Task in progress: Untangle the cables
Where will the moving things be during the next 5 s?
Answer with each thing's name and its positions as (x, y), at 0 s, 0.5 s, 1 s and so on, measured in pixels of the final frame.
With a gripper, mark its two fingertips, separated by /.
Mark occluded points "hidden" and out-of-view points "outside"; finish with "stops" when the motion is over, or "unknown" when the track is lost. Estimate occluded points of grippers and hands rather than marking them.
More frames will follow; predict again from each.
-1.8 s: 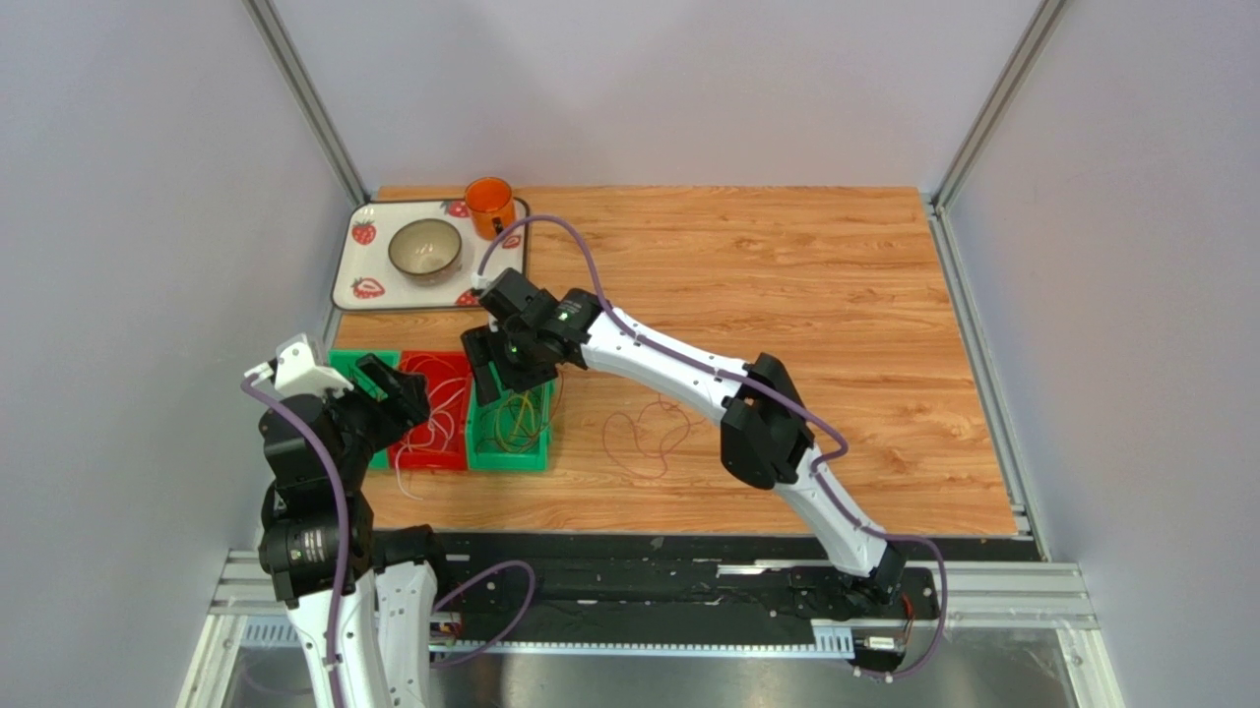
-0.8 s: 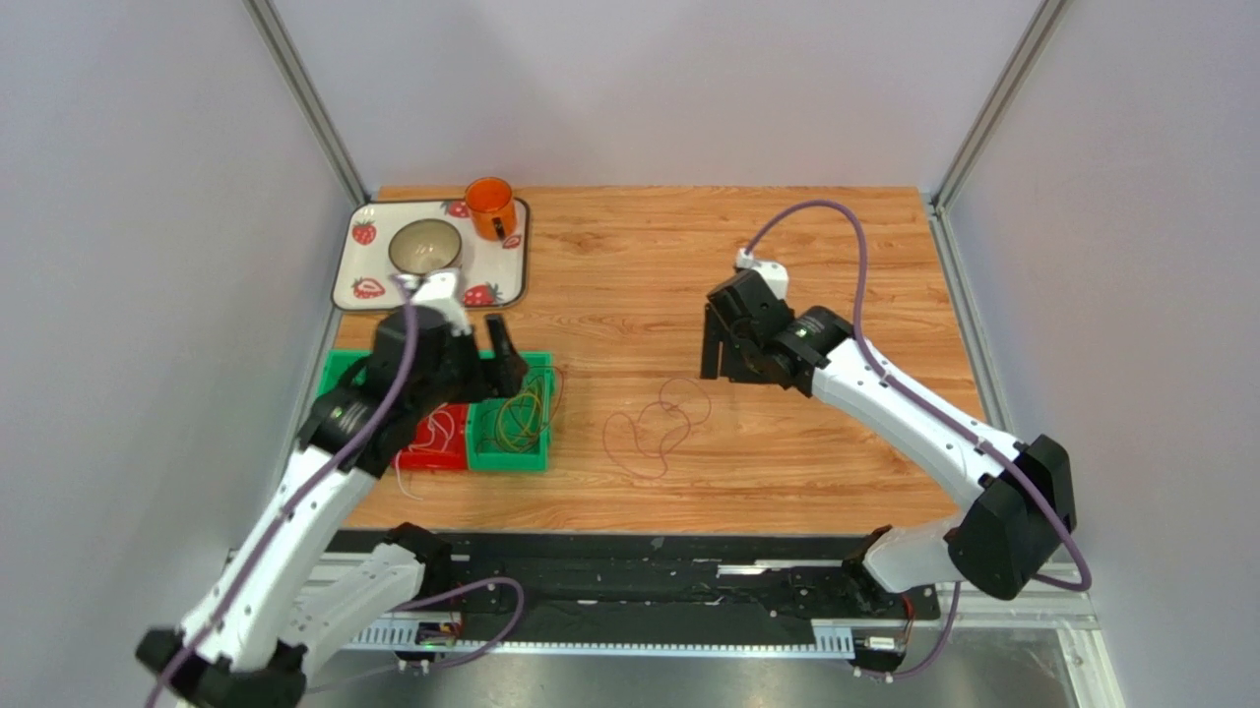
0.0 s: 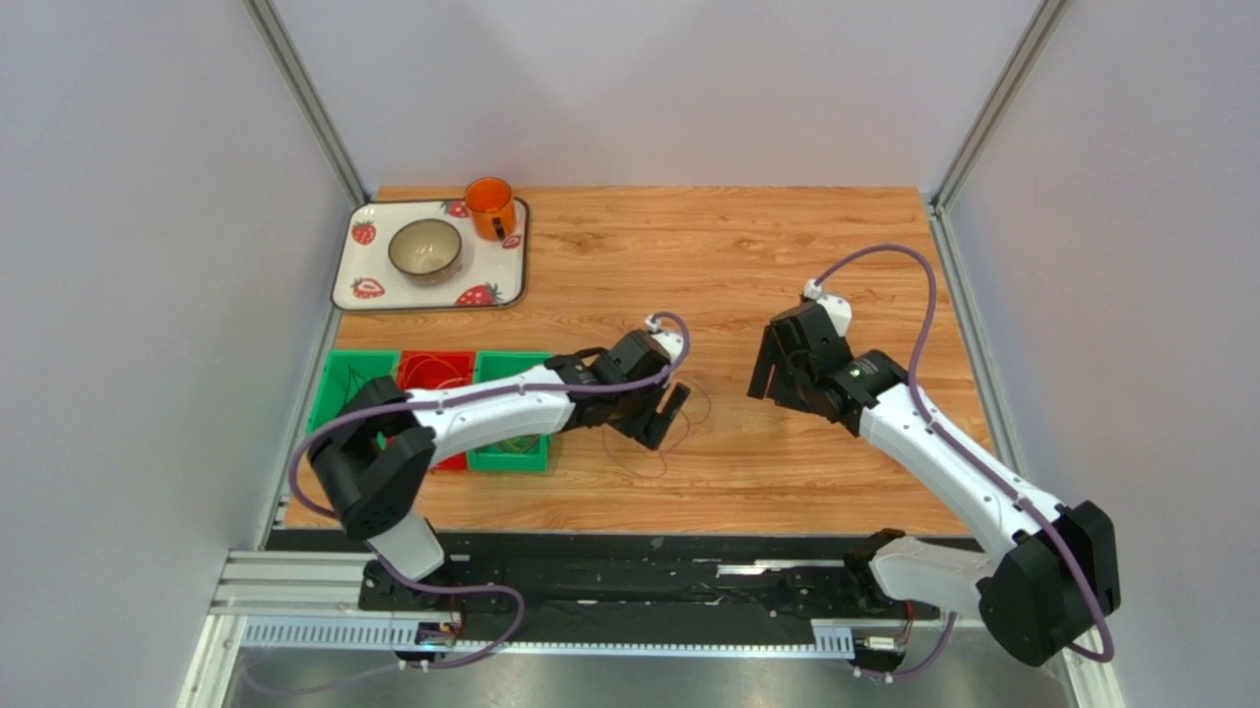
thin red cable: (654, 429) (654, 429) (654, 425) (659, 414) hidden (425, 338) (350, 285) (268, 225) hidden hidden (366, 169)
robot's left gripper: (627, 413)/(662, 436) (660, 435)/(686, 457) (675, 443)/(675, 443) (678, 404)/(678, 404) (603, 329)/(603, 329) (476, 296)/(476, 296) (316, 251)/(316, 251) (239, 219)/(239, 219) (222, 173)/(222, 173) (402, 249)/(402, 249) (408, 235)/(408, 235)

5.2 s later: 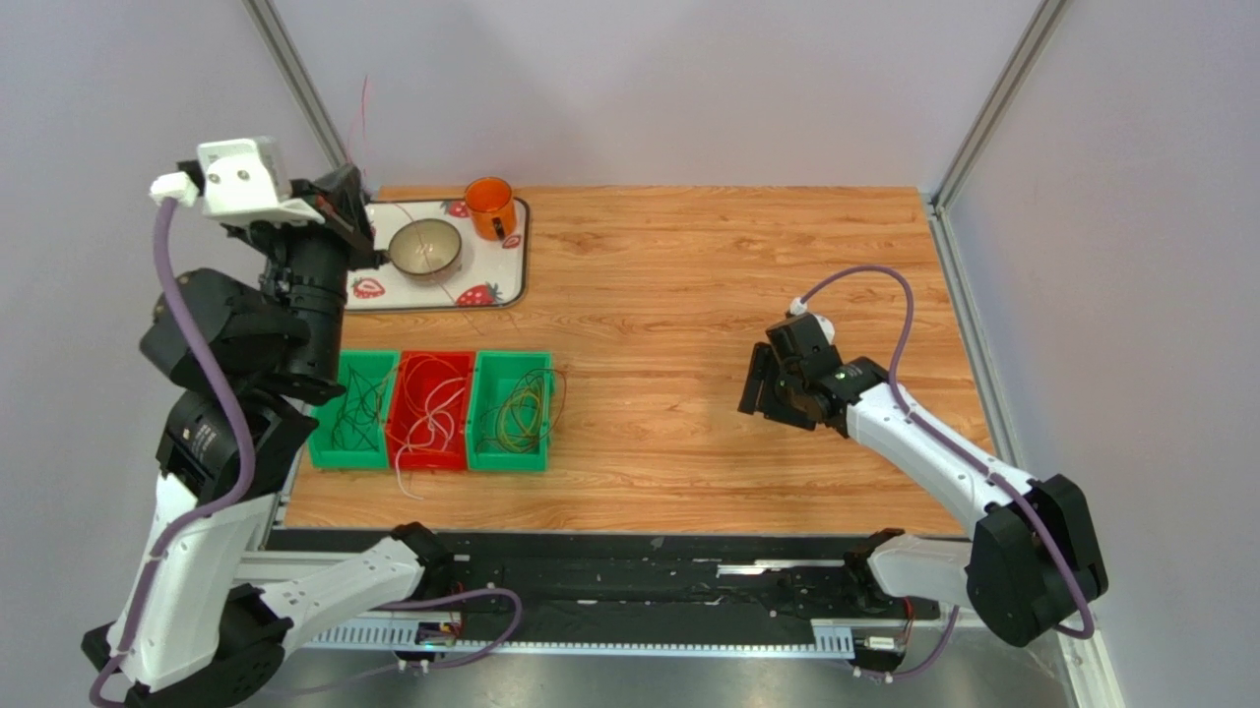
thin red cable: (366, 169) (415, 134) (387, 214) (443, 363) (431, 370) (431, 390) (431, 402) stops
robot's left gripper: (361, 164)/(361, 164) (390, 110)/(390, 110) (375, 193)/(375, 193) (455, 283)/(455, 283) (410, 286)/(410, 286) (379, 322)/(379, 322) (404, 369)/(404, 369) (407, 385)/(407, 385) (409, 388)/(409, 388) (424, 399)/(424, 399) (410, 404)/(428, 390)

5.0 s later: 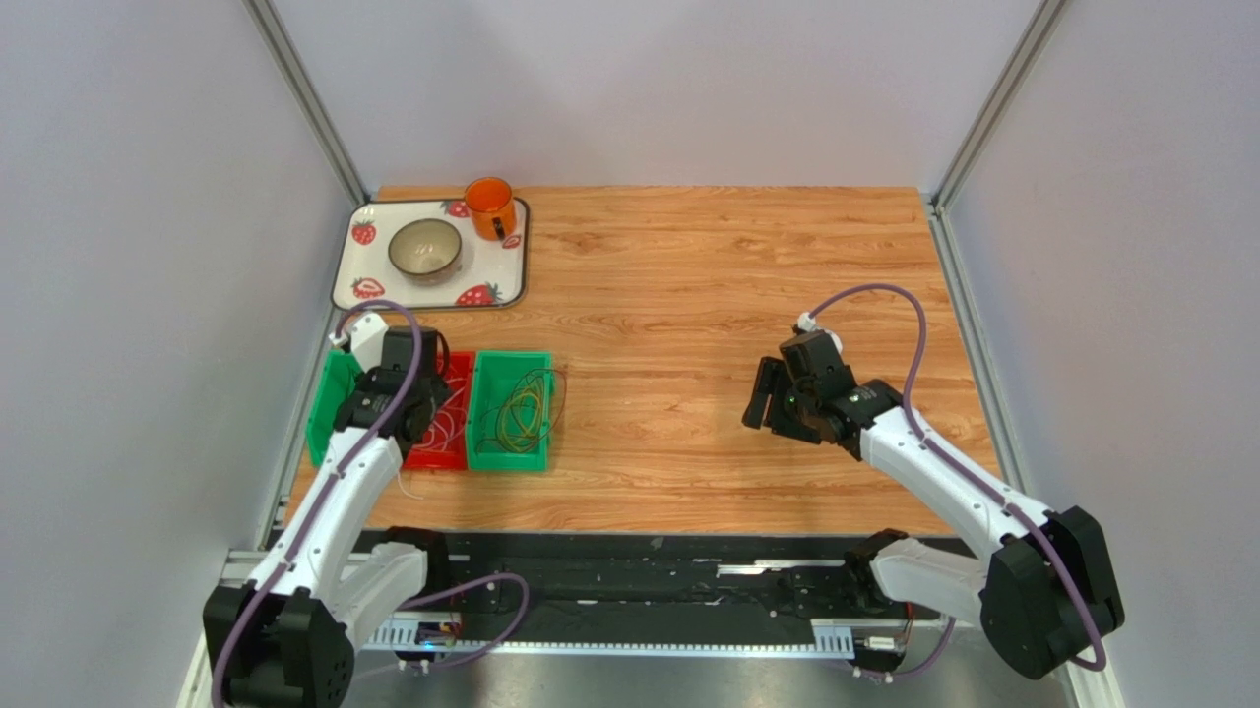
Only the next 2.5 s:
robot's left gripper: (407, 404)/(429, 387) (395, 380)/(434, 353) (399, 373)/(447, 364) (413, 384)/(461, 384) stops
robot's right gripper: (746, 418)/(781, 427) (744, 418)/(779, 427) (728, 396)/(764, 402) (725, 392)/(758, 392) (762, 373)/(793, 367) (775, 376)/(808, 372)

